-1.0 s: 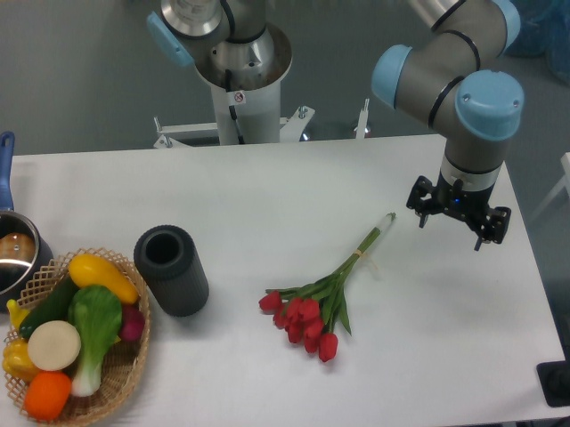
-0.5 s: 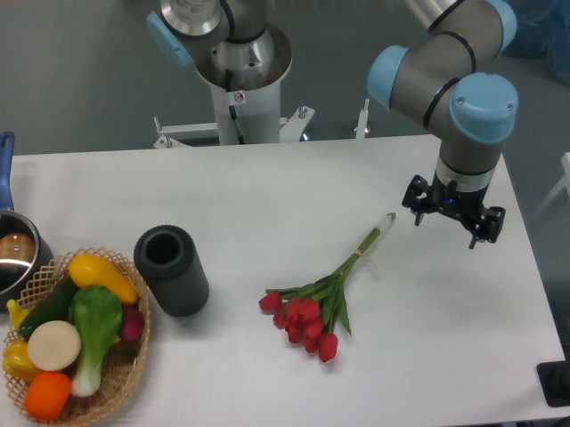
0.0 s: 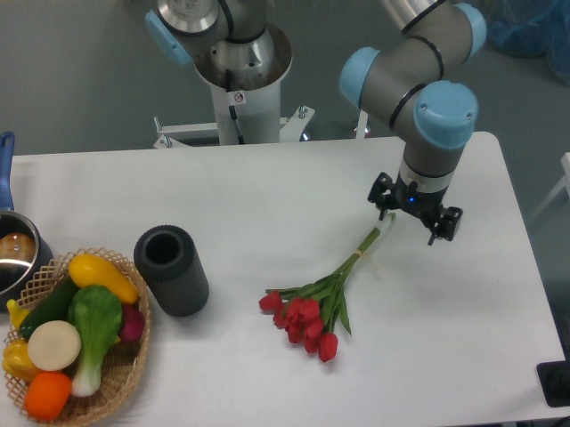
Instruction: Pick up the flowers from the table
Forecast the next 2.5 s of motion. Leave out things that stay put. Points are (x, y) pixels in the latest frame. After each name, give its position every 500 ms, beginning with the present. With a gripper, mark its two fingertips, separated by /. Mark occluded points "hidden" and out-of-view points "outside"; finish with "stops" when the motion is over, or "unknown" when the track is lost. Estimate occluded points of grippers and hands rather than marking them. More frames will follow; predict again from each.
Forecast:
gripper: (428, 240)/(384, 217) (390, 253)/(349, 226) (339, 275)/(304, 245) (356, 274)/(318, 245) (345, 290)/(307, 263) (316, 285)/(316, 285)

